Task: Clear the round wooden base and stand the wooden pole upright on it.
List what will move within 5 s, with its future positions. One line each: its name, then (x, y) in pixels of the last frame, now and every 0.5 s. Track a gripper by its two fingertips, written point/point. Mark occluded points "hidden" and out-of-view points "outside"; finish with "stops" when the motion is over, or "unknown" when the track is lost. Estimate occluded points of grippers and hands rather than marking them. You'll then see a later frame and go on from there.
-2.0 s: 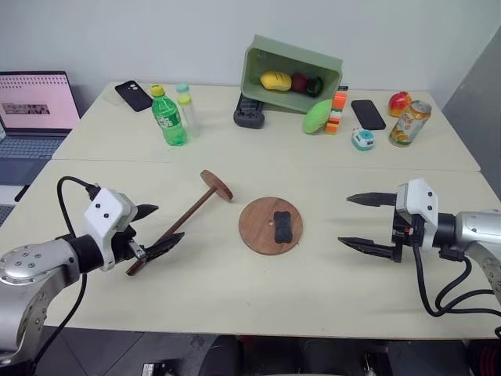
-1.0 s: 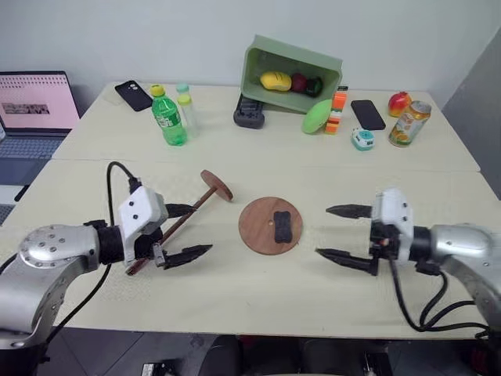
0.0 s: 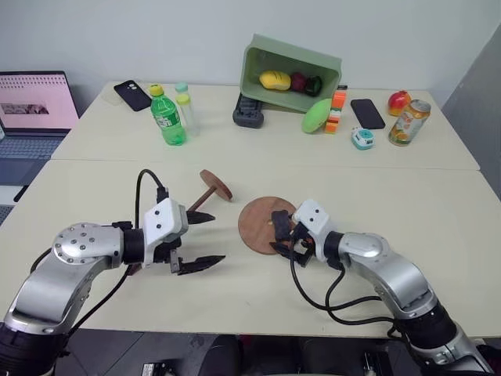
black sponge: (282, 226) (282, 222) (317, 209) (427, 204) (438, 211) hidden (437, 212) stops
wooden pole with round top: (188, 214) (188, 214) (188, 214) (188, 214) (188, 214) (188, 214) (188, 214) (188, 214) (187, 214) (187, 214) (223, 154)
left gripper: (216, 218)/(226, 256) (215, 217)/(225, 255) (251, 205)/(261, 246) (319, 188)/(330, 230) (312, 174)/(327, 211) (233, 162)/(252, 193) (184, 184)/(201, 210) (192, 194)/(205, 216) (191, 200)/(202, 216) (191, 205)/(198, 217) (227, 159)/(230, 162)
right gripper: (287, 216)/(269, 243) (287, 217)/(272, 233) (323, 206)/(312, 217) (434, 200)/(415, 206) (440, 196)/(409, 199) (384, 181)/(354, 200) (310, 207)/(297, 247) (299, 222)/(286, 264) (295, 223)/(281, 267) (290, 225)/(277, 269) (304, 222)/(291, 266)

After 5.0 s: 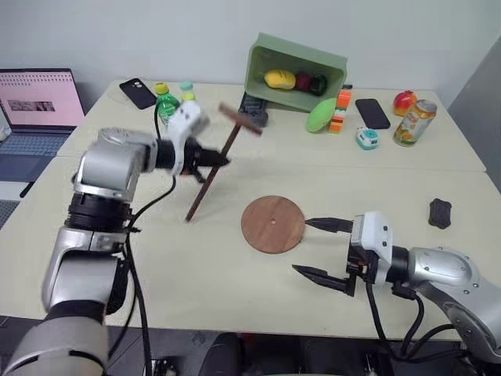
wooden pole with round top: (223, 154) (276, 102) (279, 136) (279, 144) (280, 151) (276, 151) (275, 154) (276, 159) (276, 162) (270, 162) (266, 163)
left gripper: (227, 159)/(230, 162) (284, 114)/(290, 118) (287, 146)/(293, 150) (287, 153)/(292, 158) (287, 160)/(292, 165) (284, 159)/(289, 165) (283, 162)/(288, 169) (283, 168)/(288, 175) (283, 170)/(287, 177) (278, 170)/(283, 177) (273, 176)/(279, 183)
right gripper: (304, 222)/(291, 266) (330, 218)/(314, 255) (328, 215)/(312, 252) (326, 217)/(310, 255) stops

